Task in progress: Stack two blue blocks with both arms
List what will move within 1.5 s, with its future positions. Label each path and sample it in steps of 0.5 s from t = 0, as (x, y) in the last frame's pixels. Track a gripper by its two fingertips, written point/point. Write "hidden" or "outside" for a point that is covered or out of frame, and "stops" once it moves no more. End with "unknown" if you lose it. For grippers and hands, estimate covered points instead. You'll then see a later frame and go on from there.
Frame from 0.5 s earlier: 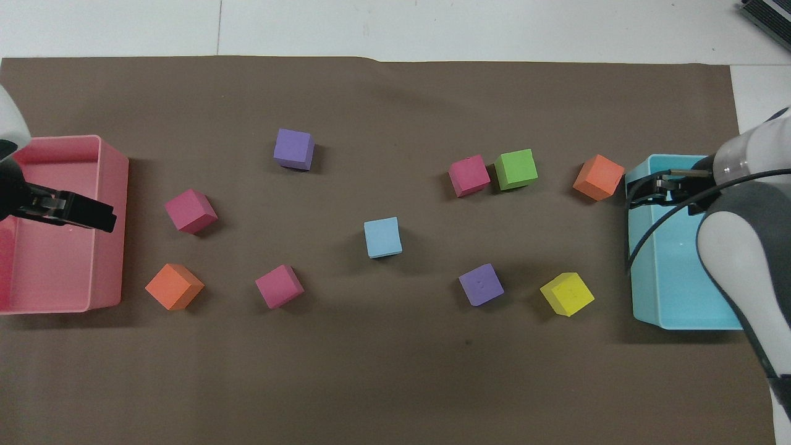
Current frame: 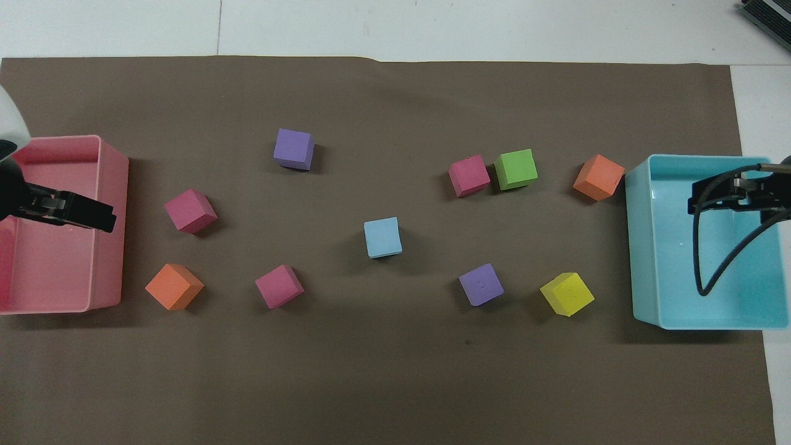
robot's right gripper: (760, 214)/(692, 205) outside/(746, 224) outside/(744, 238) outside/(741, 240)

